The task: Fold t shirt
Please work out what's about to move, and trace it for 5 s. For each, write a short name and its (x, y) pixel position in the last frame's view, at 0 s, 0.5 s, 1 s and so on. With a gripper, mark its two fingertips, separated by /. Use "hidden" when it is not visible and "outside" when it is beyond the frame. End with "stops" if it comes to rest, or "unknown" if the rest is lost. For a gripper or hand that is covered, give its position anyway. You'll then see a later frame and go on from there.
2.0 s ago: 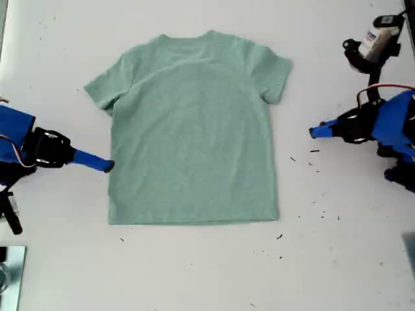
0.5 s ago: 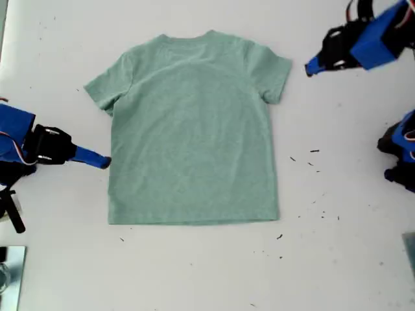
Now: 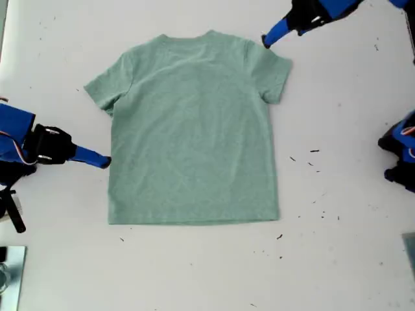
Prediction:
green t-shirt: (191, 126) (193, 126) (208, 118) (206, 121) (205, 122) (204, 124) stops
robot's left gripper: (106, 166)/(106, 166) (106, 166)/(106, 166) (106, 166)/(106, 166) (106, 166)/(106, 166) (106, 166)/(106, 166) (106, 167)/(107, 166) (106, 164)/(106, 164) (100, 118)/(100, 118) (104, 47)/(122, 45) (109, 69)/(136, 66) (123, 83)/(128, 83)
robot's right gripper: (299, 28)/(275, 35) (291, 53)/(271, 60) (300, 55)/(299, 55) (250, 38)/(249, 39) (212, 78)/(197, 82) (282, 68)/(276, 69) (322, 131)/(321, 131) stops

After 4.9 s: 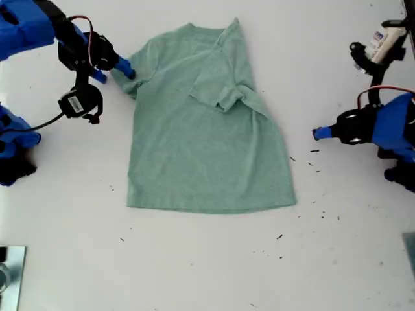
robot's left gripper: (117, 86)/(134, 84) (128, 42)/(129, 42) (200, 68)/(200, 68) (207, 65)/(225, 67) (128, 85)/(128, 84) (114, 138)/(114, 138) stops
robot's right gripper: (321, 133)/(319, 133) (321, 133)/(319, 134) (321, 133)/(319, 134) (321, 133)/(319, 134) (321, 133)/(319, 134) (324, 137)/(322, 137) (299, 149)/(269, 161) (291, 168)/(272, 176) (291, 168)/(291, 168) (267, 161)/(266, 161) (220, 177)/(210, 182)

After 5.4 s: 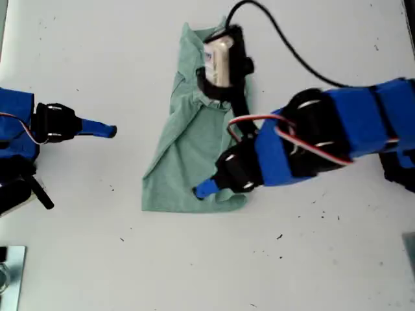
green t-shirt: (204, 127) (204, 127) (204, 127) (204, 127) (199, 127) (192, 126) (198, 124) (203, 122) stops
robot's left gripper: (114, 139)/(114, 139) (114, 139)/(114, 139) (110, 144)/(110, 144) (125, 164)/(143, 166) (146, 174)/(168, 178) (127, 155)/(128, 155) (182, 176)/(182, 176) (202, 177)/(222, 183) (176, 155)/(191, 158) (115, 148)/(115, 148) (108, 153)/(109, 153)
robot's right gripper: (225, 172)/(207, 183) (304, 128)/(301, 129) (322, 141)/(321, 141) (321, 139)/(320, 139) (321, 139)/(320, 139) (321, 139)/(320, 139) (321, 139)/(320, 140) (321, 140)/(320, 141) (321, 140)/(320, 141) (321, 140)/(320, 141) (322, 148)/(321, 148)

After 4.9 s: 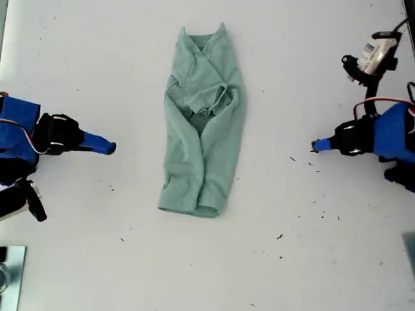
green t-shirt: (203, 122) (203, 122) (203, 122) (203, 123) (205, 131) (208, 152) (205, 146) (204, 113) (222, 84) (244, 74) (246, 71)
robot's left gripper: (111, 152)/(111, 152) (133, 168)/(153, 173) (153, 179)/(178, 188) (168, 185)/(187, 193) (187, 197)/(187, 198) (187, 224)/(187, 225) (188, 212)/(188, 212) (192, 122)/(193, 123) (135, 47)/(152, 40) (116, 59)/(132, 50) (120, 67)/(134, 60)
robot's right gripper: (321, 144)/(319, 145) (271, 159)/(247, 171) (241, 177)/(214, 189) (238, 184)/(215, 194) (236, 191)/(235, 191) (248, 209)/(246, 210) (235, 183)/(234, 184) (228, 100)/(227, 101) (270, 46)/(265, 46) (302, 54)/(299, 53) (265, 44)/(245, 44)

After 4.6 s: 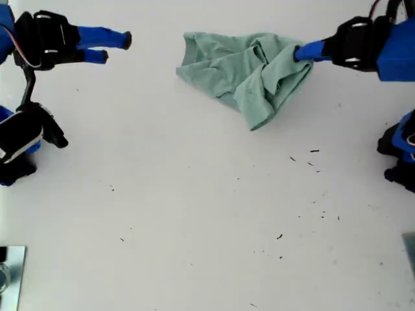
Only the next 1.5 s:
green t-shirt: (249, 72) (246, 71) (242, 69) (239, 68)
robot's left gripper: (114, 58)/(128, 49) (124, 72)/(139, 66) (134, 87)/(149, 82) (109, 112)/(109, 111)
robot's right gripper: (302, 54)/(300, 53) (244, 32)/(216, 32) outside (309, 77)/(308, 77)

